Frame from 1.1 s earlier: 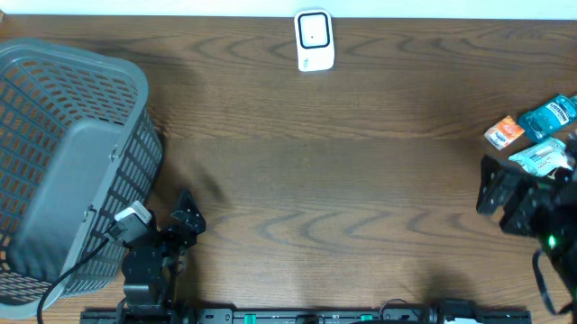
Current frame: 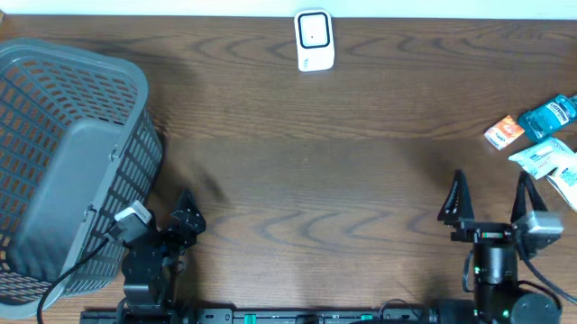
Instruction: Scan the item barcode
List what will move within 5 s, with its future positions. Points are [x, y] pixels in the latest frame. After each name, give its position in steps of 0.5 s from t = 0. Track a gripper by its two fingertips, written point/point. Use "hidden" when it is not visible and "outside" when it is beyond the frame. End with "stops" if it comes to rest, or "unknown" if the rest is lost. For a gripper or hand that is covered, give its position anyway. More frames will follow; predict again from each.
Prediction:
left gripper: [146, 203]/[187, 189] [146, 203]/[187, 189] [146, 203]/[187, 189] [146, 203]/[187, 189] [146, 203]/[187, 189] [147, 201]/[188, 188] [148, 195]/[192, 184] [150, 189]/[196, 181] [152, 185]/[201, 181] [154, 183]/[205, 183] [155, 183]/[205, 182]
right gripper: [459, 169]/[525, 172] [460, 168]/[520, 175] [460, 167]/[514, 179] [455, 171]/[508, 184] [451, 174]/[502, 188] stops

